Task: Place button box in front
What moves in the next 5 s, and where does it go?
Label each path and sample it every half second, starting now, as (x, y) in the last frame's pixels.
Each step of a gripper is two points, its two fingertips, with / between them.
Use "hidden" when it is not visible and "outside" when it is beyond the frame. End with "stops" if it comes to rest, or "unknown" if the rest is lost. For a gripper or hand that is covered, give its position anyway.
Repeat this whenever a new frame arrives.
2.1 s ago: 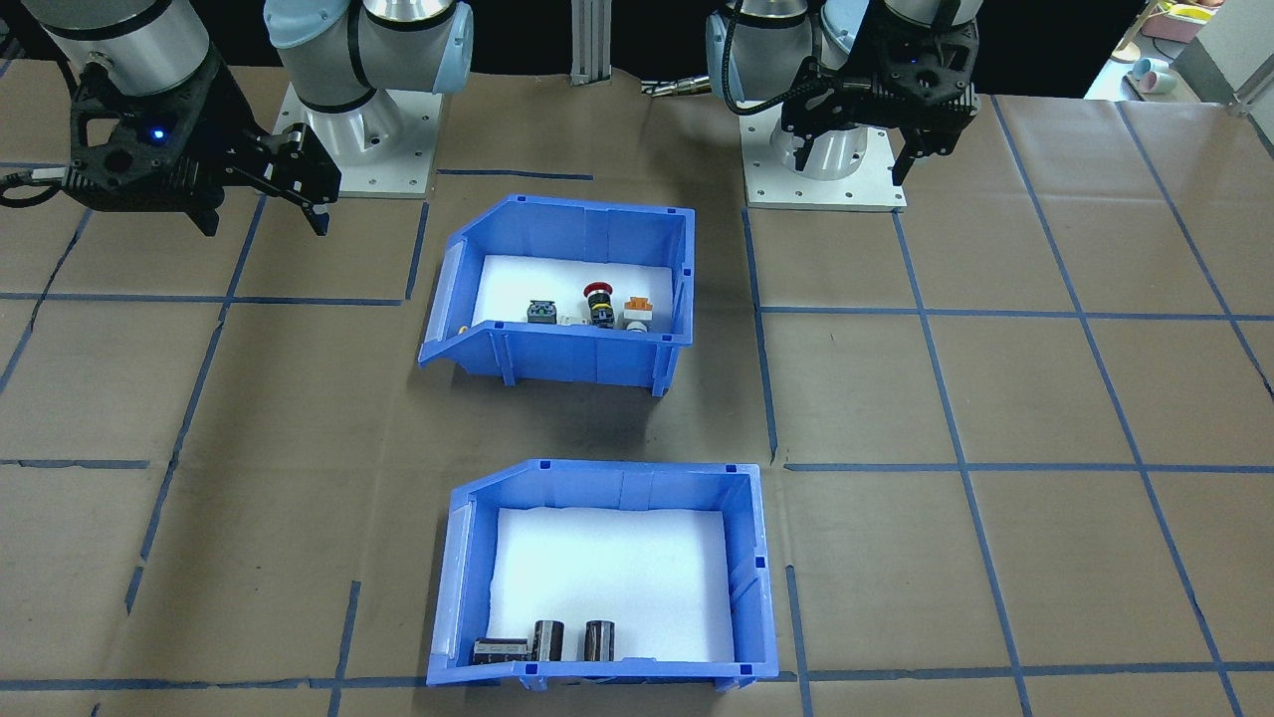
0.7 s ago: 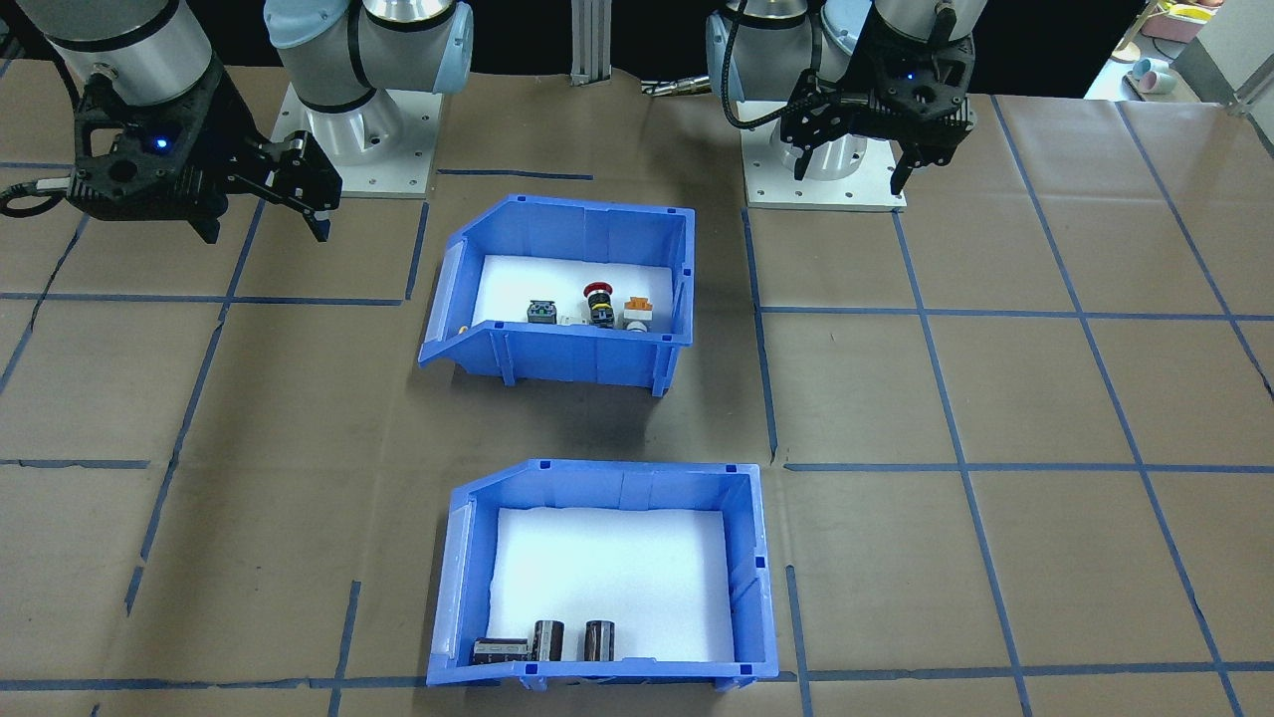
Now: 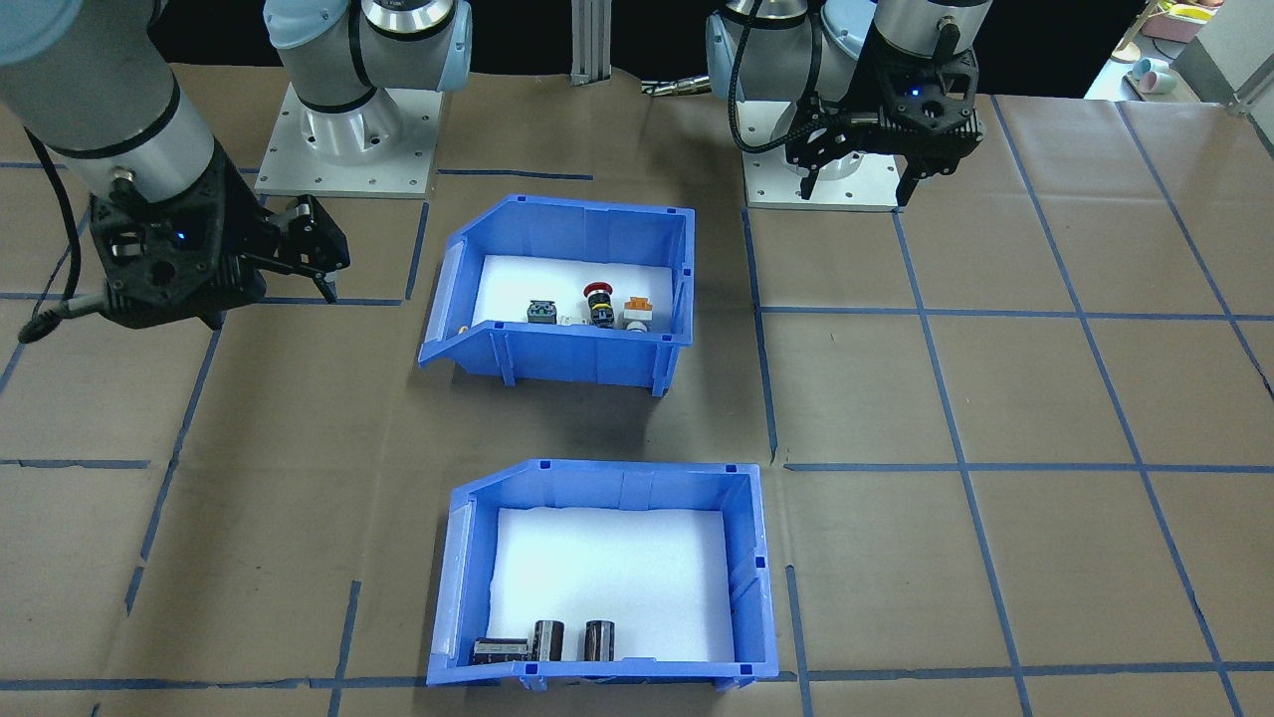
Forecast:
blue bin with push buttons: (565, 293) (565, 293) (565, 293) (565, 293) (565, 293) (565, 293) (565, 293) (565, 293) (565, 294) (565, 297) (569, 398)
blue bin with black cylinders: (605, 574) (605, 574) (605, 574) (605, 574) (605, 574) (605, 574) (586, 579) (511, 601) (390, 616) (181, 619) (129, 541)
left gripper: (215, 327)/(330, 301) (341, 386)/(420, 352) (466, 444)/(509, 404) (592, 503)/(598, 456) (615, 505)/(619, 470) (637, 507)/(638, 484) (634, 513)/(635, 498) (560, 531)/(563, 516) (424, 545)/(429, 529) (166, 548)/(176, 534) (69, 463)/(79, 449)
right gripper: (804, 197)/(902, 203) (772, 186)/(844, 181) (739, 175)/(787, 158) (707, 163)/(729, 136) (675, 185)/(692, 157) (643, 207)/(655, 179) (616, 225)/(624, 199) (606, 235)/(611, 215) (599, 239)/(603, 225) (599, 235)/(601, 223) (604, 325)/(607, 312)

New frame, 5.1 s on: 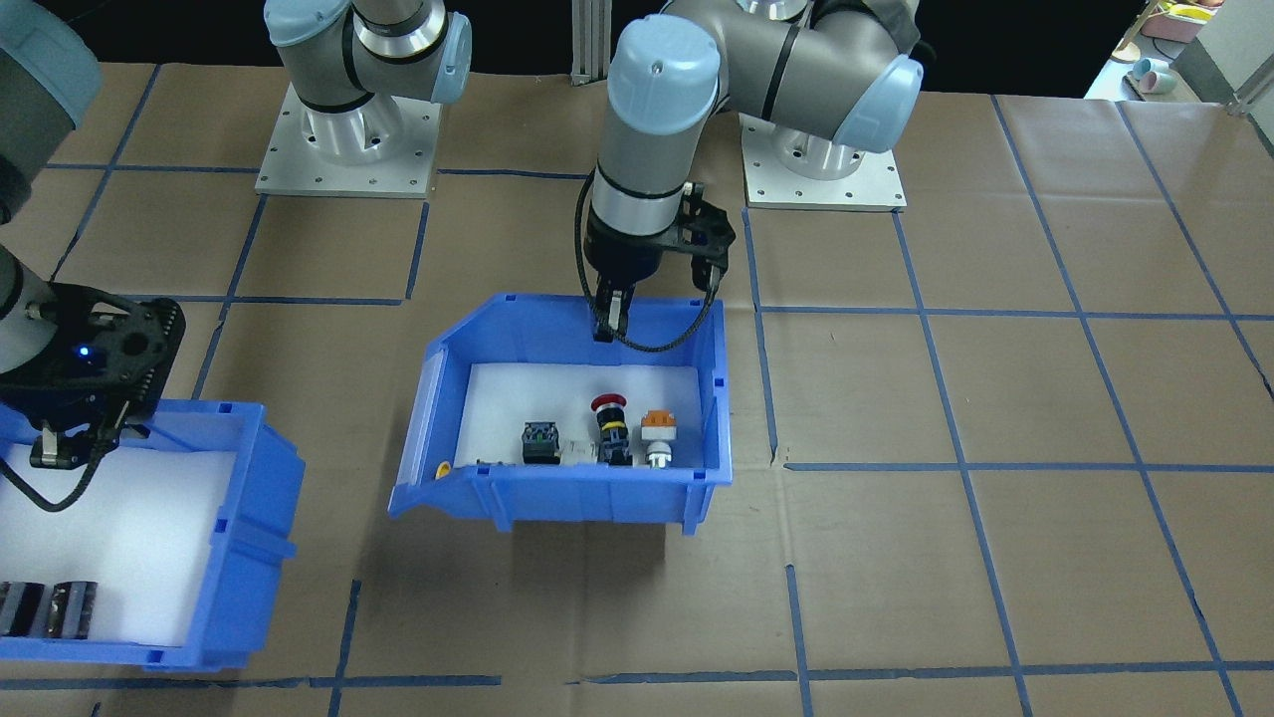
blue bin with push buttons: (569, 410) (549, 533) (548, 579) (558, 581) stops
blue bin with black cylinders: (123, 532) (122, 478) (126, 456) (133, 453) (151, 435) (178, 410) (261, 378) (340, 348) (402, 330) (458, 316) (501, 314)
left gripper: (58, 452)/(68, 438) (69, 401)/(79, 389) (80, 380)/(90, 368) (91, 377)/(101, 365) (112, 361)/(121, 349) (144, 338)/(152, 326) (254, 307)/(260, 295) (358, 278)/(362, 267) (429, 263)/(431, 252) (491, 250)/(492, 240) (527, 248)/(528, 238)
right gripper: (605, 337)/(607, 323) (586, 457)/(588, 444) (591, 508)/(593, 487) (610, 519)/(612, 485) (629, 456)/(683, 409) (654, 363)/(775, 306) (751, 244)/(862, 222) (831, 144)/(934, 152) (824, 151)/(925, 159) (816, 156)/(916, 164) (808, 158)/(910, 168)

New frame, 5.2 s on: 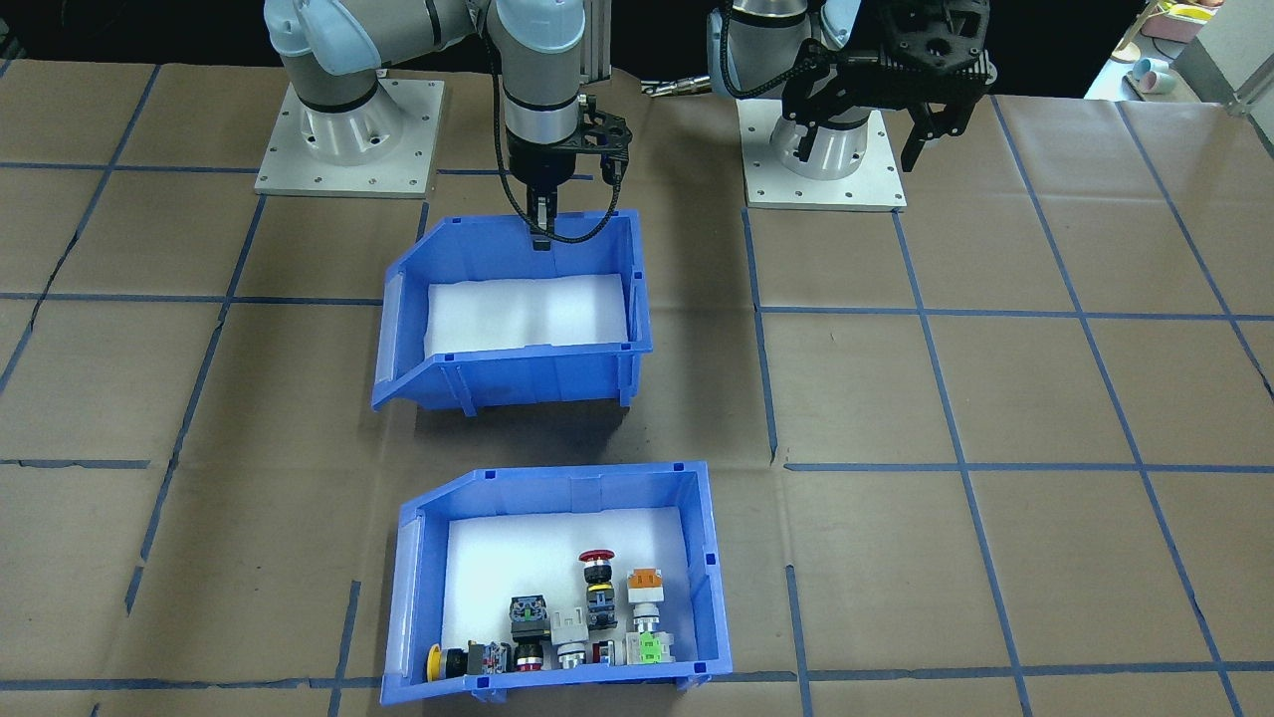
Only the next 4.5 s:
left gripper: (541, 247)/(541, 237) (540, 255)/(541, 236) (539, 263)/(541, 236) (512, 271)/(524, 235) (415, 280)/(456, 234) (318, 289)/(389, 233) (268, 269)/(355, 235) (230, 243)/(328, 237) (206, 226)/(312, 240) (209, 227)/(315, 243)

